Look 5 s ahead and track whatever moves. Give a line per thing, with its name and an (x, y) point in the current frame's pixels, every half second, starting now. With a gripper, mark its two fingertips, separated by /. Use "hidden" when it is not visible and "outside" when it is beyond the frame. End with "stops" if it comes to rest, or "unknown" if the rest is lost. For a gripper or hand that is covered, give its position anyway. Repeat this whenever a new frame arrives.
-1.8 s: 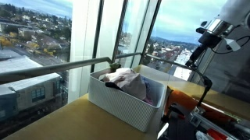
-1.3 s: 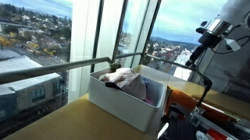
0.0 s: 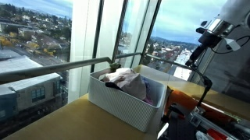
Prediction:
pale pink garment: (126, 82) (126, 82) (126, 82) (126, 83) (125, 86) (126, 86) (127, 83) (129, 73) (132, 45) (130, 17) (86, 3)
purple checkered garment: (137, 90) (137, 90) (137, 90) (137, 90) (137, 91) (137, 91) (137, 89) (136, 81) (135, 64) (132, 50) (124, 51)
red plush radish with green leaves: (113, 75) (113, 75) (113, 75) (113, 75) (114, 76) (114, 76) (114, 75) (114, 73) (106, 60) (103, 37) (78, 16)
magenta cloth: (141, 100) (141, 100) (141, 100) (141, 100) (141, 100) (141, 100) (141, 98) (140, 94) (126, 84) (114, 88) (109, 100)
gripper: (191, 62)/(187, 65) (176, 55)/(171, 58) (146, 57)/(139, 58) (131, 76)/(124, 80) (130, 86)/(123, 92) (127, 89)/(124, 92) (127, 85)/(127, 85) (129, 62)/(129, 62) (131, 30)/(131, 30) outside outside

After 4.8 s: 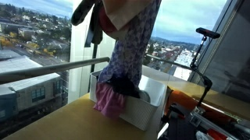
pale pink garment: (125, 2) (36, 8) (49, 65) (55, 96) (63, 125) hidden (62, 138) (68, 138) (74, 138) stops
purple checkered garment: (129, 45) (116, 63) (97, 98) (105, 110) (101, 115) (87, 123) (88, 120) (95, 115) stops
red plush radish with green leaves: (105, 17) (43, 14) hidden hidden hidden (17, 135) (16, 135) stops
dark teal cloth: (124, 86) (123, 89) (121, 89) (119, 88) hidden hidden hidden hidden (118, 88) stops
gripper: outside outside outside (45, 53)/(45, 53) (74, 123)/(74, 123) outside outside (91, 92)/(78, 105) (110, 60)/(101, 65) (124, 70)/(117, 76) (130, 84)/(124, 90)

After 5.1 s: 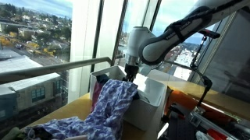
magenta cloth: (105, 99) (105, 96) (105, 96) (105, 97) (105, 98) (105, 99) hidden hidden hidden hidden (111, 98)
dark teal cloth: (118, 89) (119, 90) (120, 91) (119, 87) (114, 75) (109, 62) (89, 64) (56, 77) (43, 109) (47, 121) (52, 125)
off-white towel: (137, 100) (137, 101) (137, 102) (136, 97) (134, 80) (132, 62) (132, 60) (134, 72) (115, 100) (104, 113) (102, 119)
gripper: (130, 85)/(124, 92) (132, 97)/(126, 106) (130, 102)/(126, 107) (128, 98)/(127, 99) (127, 82)/(126, 83) (126, 56)/(125, 57) (126, 22)/(125, 22) (122, 13)/(120, 12) (98, 83)/(94, 88) (94, 89)/(92, 92) (95, 107)/(93, 109)

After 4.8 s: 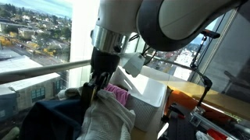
dark teal cloth: (53, 122) (51, 128) stops
off-white towel: (104, 116) (101, 123) stops
gripper: (96, 99)/(94, 102) (93, 120)/(90, 124) (92, 98)/(81, 110) (106, 62)/(95, 70) (125, 70)/(118, 76) (129, 86)/(122, 93) (126, 92)/(118, 99) (122, 93)/(116, 98) (119, 95)/(117, 96) (115, 85)/(115, 85) (115, 76)/(112, 77)

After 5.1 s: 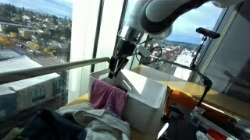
white ribbed basket: (126, 99) (126, 99) (125, 99) (125, 100) (125, 100) (123, 98) (122, 95) stops
magenta cloth: (109, 98) (109, 98) (108, 99) (107, 99) (107, 99) (107, 98) (107, 96) (107, 96) (107, 96) (107, 94) (104, 81)
gripper: (115, 76)/(111, 78) (117, 85)/(109, 90) (118, 91)/(111, 97) (116, 95)/(113, 97) (115, 95)/(114, 96) (115, 89)/(114, 90) (115, 85)/(114, 86) (116, 84)/(113, 87) (115, 85)/(114, 86) (115, 85)/(115, 85) (110, 66)/(110, 66)

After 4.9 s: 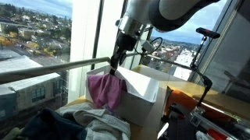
magenta cloth: (106, 90) (97, 57) (63, 80) (71, 118) (78, 124) stops
gripper: (112, 74)/(112, 74) (105, 25)/(105, 25) outside (81, 95)/(81, 95) (104, 89)/(101, 93) (118, 67)/(112, 73) (126, 59)/(121, 65) (126, 58)/(122, 65) (119, 34)/(113, 38) (109, 58)/(104, 66) (112, 67)/(108, 75)

